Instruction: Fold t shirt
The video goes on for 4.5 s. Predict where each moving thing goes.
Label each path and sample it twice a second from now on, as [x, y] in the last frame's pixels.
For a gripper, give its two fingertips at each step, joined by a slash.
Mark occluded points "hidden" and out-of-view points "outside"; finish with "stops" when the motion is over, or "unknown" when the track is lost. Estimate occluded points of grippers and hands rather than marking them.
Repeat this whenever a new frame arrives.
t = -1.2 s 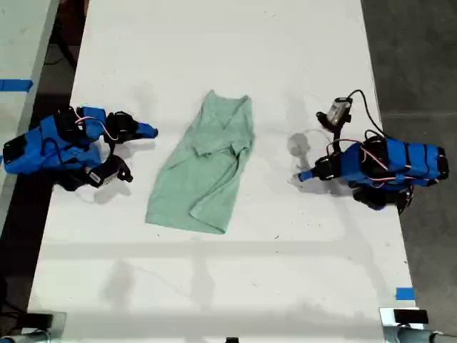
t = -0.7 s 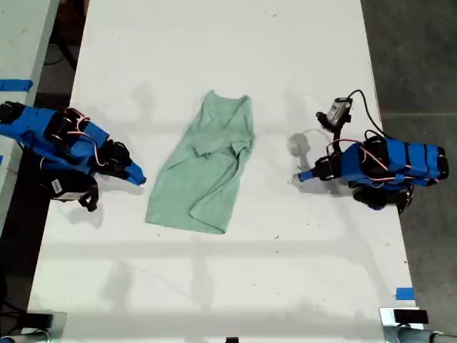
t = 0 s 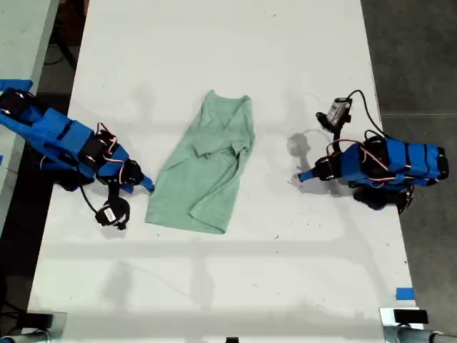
robot's left gripper: [138, 193]/[150, 193] [147, 193]/[159, 193] [144, 195]/[156, 194] [154, 200]/[166, 200] [156, 192]/[156, 192] [179, 182]/[180, 182] [207, 197]/[208, 198] [213, 195]/[227, 198] [158, 147]/[159, 147] [157, 151]/[157, 151]

